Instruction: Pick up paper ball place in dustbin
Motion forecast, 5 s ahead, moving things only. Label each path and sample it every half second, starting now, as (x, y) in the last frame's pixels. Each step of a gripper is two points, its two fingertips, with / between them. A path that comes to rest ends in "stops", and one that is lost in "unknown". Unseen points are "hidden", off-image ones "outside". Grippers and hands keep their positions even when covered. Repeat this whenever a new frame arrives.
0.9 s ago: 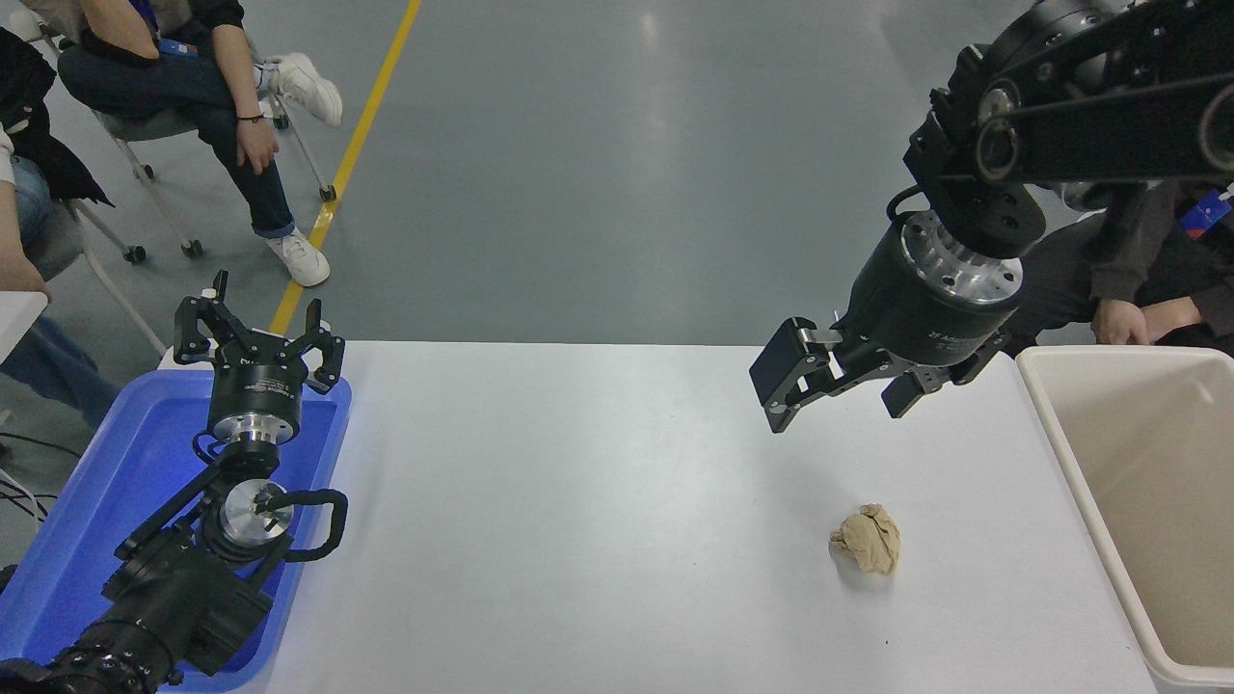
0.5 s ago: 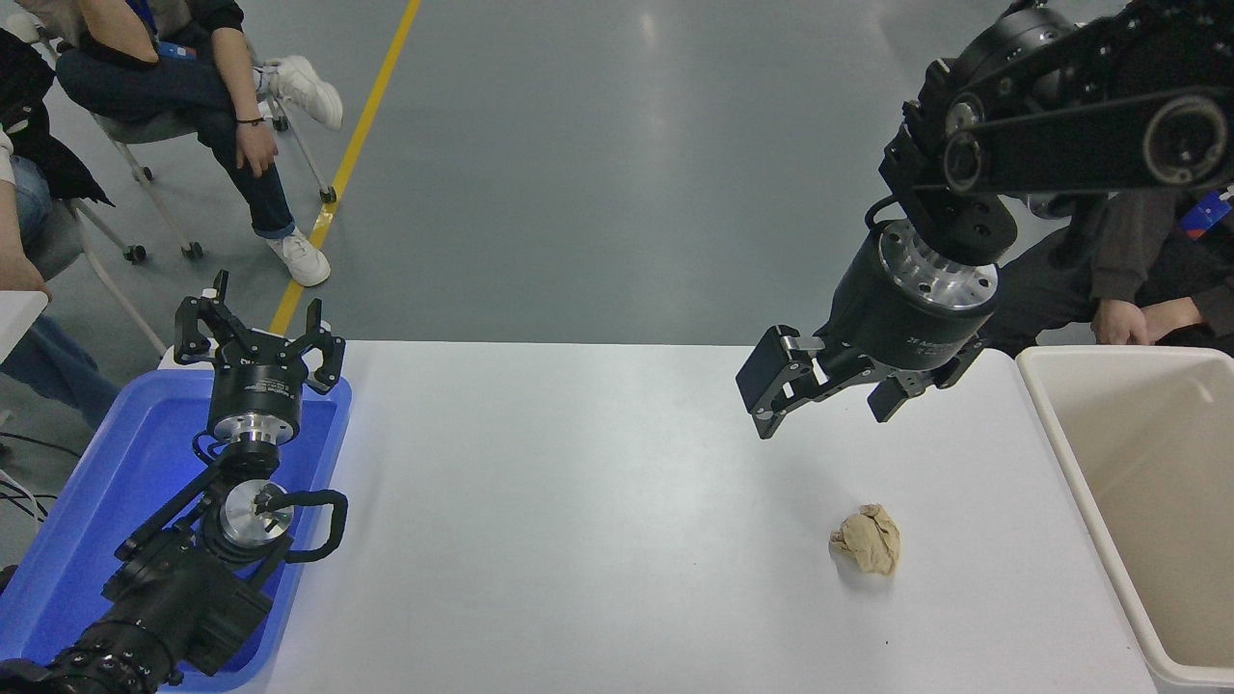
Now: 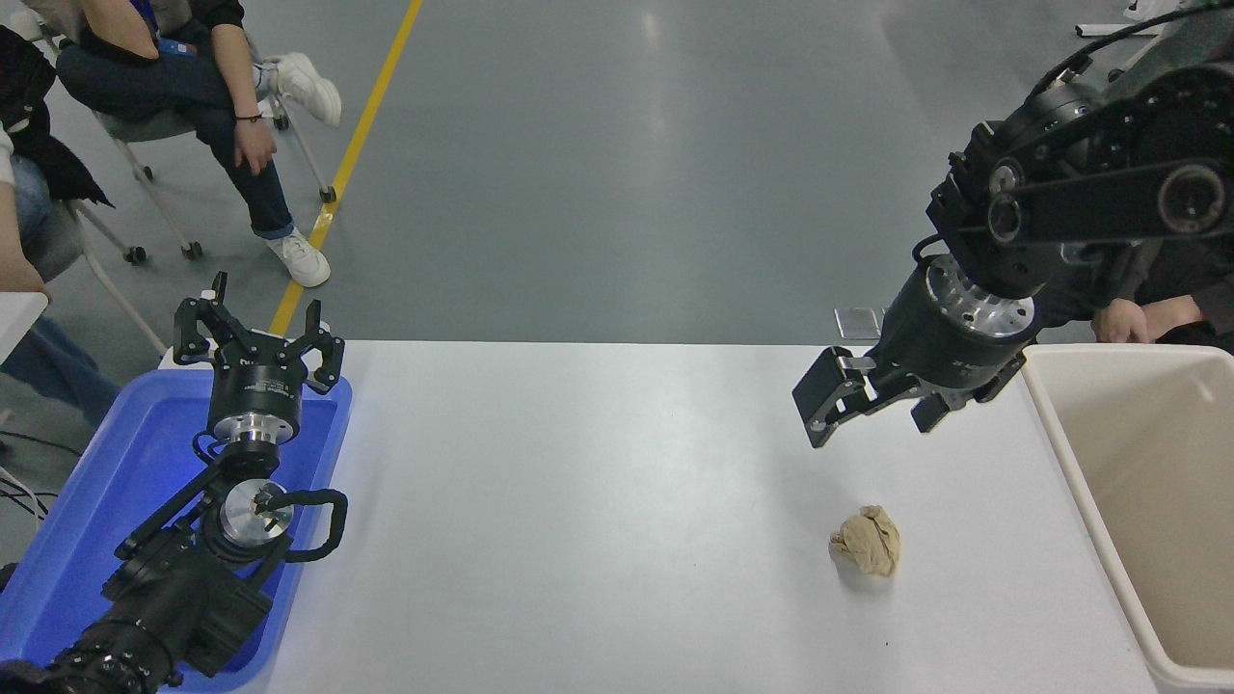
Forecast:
crumpled brown paper ball: (868, 540) (868, 540) (868, 541) (874, 547) (889, 548) (924, 505) (1012, 401) (1109, 376) (1172, 360) hidden (1168, 515)
robot's right gripper: (819, 441)/(917, 429) (836, 461)/(919, 455) (844, 514)/(918, 508) (857, 535)/(915, 531) (881, 539)/(881, 539) (924, 481)/(924, 481) (1003, 362)/(1003, 362) (1047, 355)/(1047, 355) (1230, 363)/(1230, 363) outside (1147, 492)/(1192, 502)

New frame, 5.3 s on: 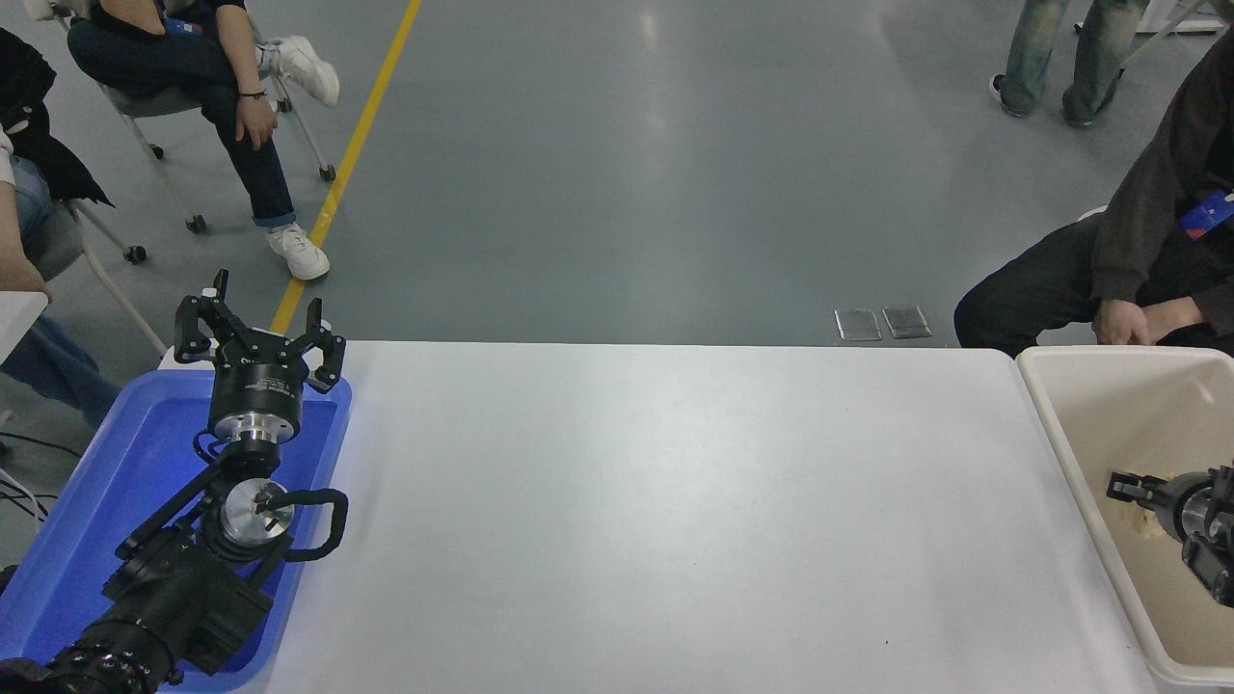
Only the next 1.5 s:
robot's right gripper: (1121, 483)/(1211, 508) (1109, 413)/(1185, 454) (1013, 270)/(1007, 341) (921, 256)/(857, 309)

